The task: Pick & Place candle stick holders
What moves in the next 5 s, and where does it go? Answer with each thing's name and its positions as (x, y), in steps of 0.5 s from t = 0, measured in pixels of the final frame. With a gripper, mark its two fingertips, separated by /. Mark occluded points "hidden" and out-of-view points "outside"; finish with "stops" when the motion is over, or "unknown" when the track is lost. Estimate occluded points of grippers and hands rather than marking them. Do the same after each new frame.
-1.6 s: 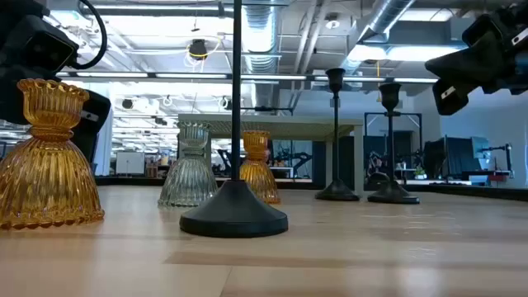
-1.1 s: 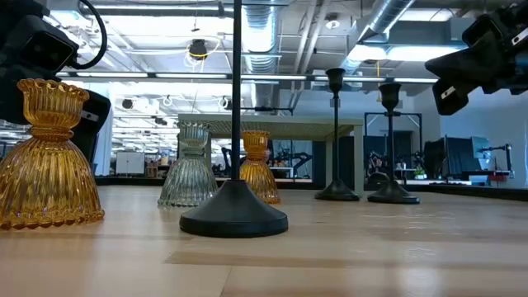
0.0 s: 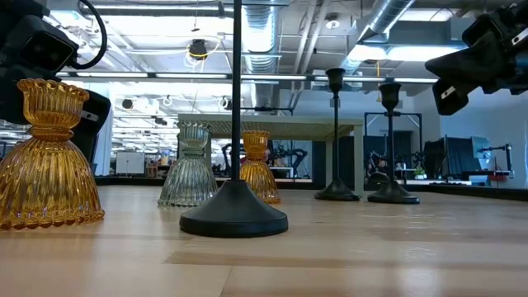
robot's left gripper: (77, 123)/(76, 123) (78, 121)/(77, 121) (80, 118)/(79, 118) (83, 110)/(82, 110) (101, 49)/(101, 49) (105, 29)/(104, 28) (107, 18)/(106, 18) (134, 17)/(134, 16) outside (142, 0)/outside (158, 10)/(157, 9)
robot's right gripper: (426, 67)/(426, 67) (426, 67)/(426, 67) (426, 67)/(426, 67) (426, 67)/(426, 67) (426, 67)/(426, 67) (426, 67)/(426, 67) (426, 63)/(426, 63) (439, 46)/(439, 46) (441, 17)/(441, 17) (428, 18)/(428, 18) outside

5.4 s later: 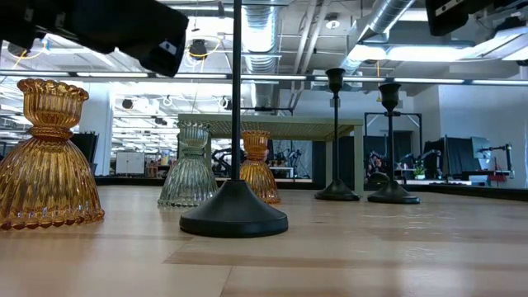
tall black metal candlestick holder: (235, 116) (235, 116) (235, 116) (235, 116) (235, 116) (233, 101) (229, 78) (226, 54) (224, 31) (235, 26) (235, 64)
robot's left gripper: (189, 20)/(189, 19) (200, 16)/(199, 15) (236, 23)/(236, 23) (240, 23)/(224, 3) (271, 52)/(251, 22) (268, 40)/(264, 33) (269, 48)/(268, 44) (248, 4)/(248, 2) outside (241, 15)/(241, 15) (241, 66)/(242, 66)

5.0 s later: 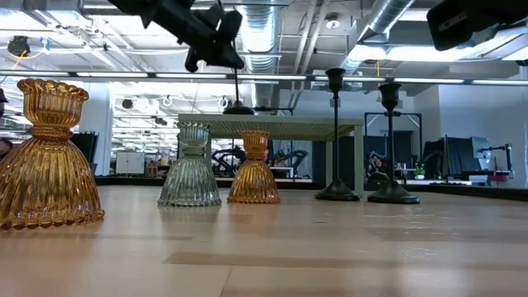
tall black metal candlestick holder: (235, 64) (234, 77) (236, 83) stops
robot's left gripper: (241, 66)/(242, 66) (237, 80)/(238, 80) (242, 84)/(243, 84) (241, 86)/(247, 84) (237, 68)/(247, 63) (207, 48)/(214, 38) (214, 16)/(212, 9) (221, 10)/(221, 9) (266, 45)/(266, 45) (304, 46)/(304, 46) (315, 63)/(315, 63)

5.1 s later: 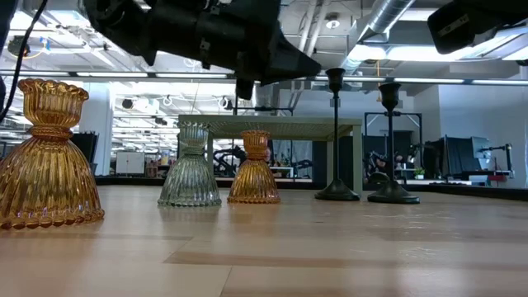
robot's left gripper: (320, 66)/(320, 66) (330, 76)/(330, 76) (328, 81)/(331, 80) (324, 83)/(335, 78) (327, 101)/(342, 96) (335, 90)/(347, 84) (331, 92)/(345, 87) (328, 96)/(342, 91) (330, 93)/(343, 88) (332, 94)/(345, 89) (345, 89)/(357, 84)
robot's right gripper: (459, 1)/(459, 1) (458, 2)/(458, 2) (459, 3)/(459, 3) (459, 3)/(459, 3) (460, 4)/(460, 4) (461, 7)/(461, 7) (461, 7)/(461, 7) (461, 9)/(461, 9) stops

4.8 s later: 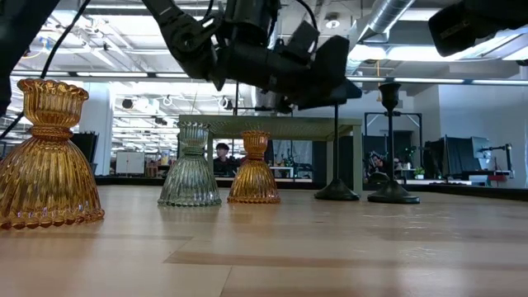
medium black metal candlestick holder: (337, 134) (337, 134) (331, 122) (298, 65) (280, 23) (290, 33) (300, 37) (303, 34) (304, 34) (306, 34) (315, 29)
robot's left gripper: (345, 95)/(358, 91) (346, 95)/(352, 93) (348, 94)/(351, 93) (317, 2)/outside outside (296, 18)/(297, 16) outside outside outside outside outside
robot's right gripper: (462, 9)/(462, 9) (463, 11)/(463, 11) (463, 11)/(463, 11) (462, 11)/(462, 11) (462, 11)/(462, 11) (457, 6)/(457, 6) outside (330, 13)/(330, 26) (293, 21)/(294, 32) (291, 23)/(291, 24) (301, 9)/(301, 9)

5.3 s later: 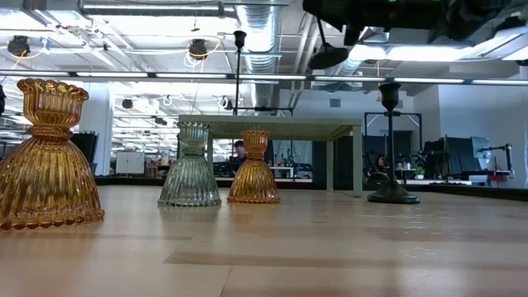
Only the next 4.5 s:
medium black metal candlestick holder: (322, 26) (293, 39) (282, 66) (276, 80) (273, 90) (275, 91) (279, 89) (281, 88) (280, 87) (279, 83)
robot's right gripper: (303, 5)/(303, 5) (277, 23)/(277, 23) (273, 62)/(273, 62) (261, 78)/(261, 78) (267, 87)/(267, 87) (266, 91)/(266, 91) (261, 93)/(264, 95) (264, 85)/(267, 88) (273, 76)/(274, 78) (272, 73)/(272, 74)

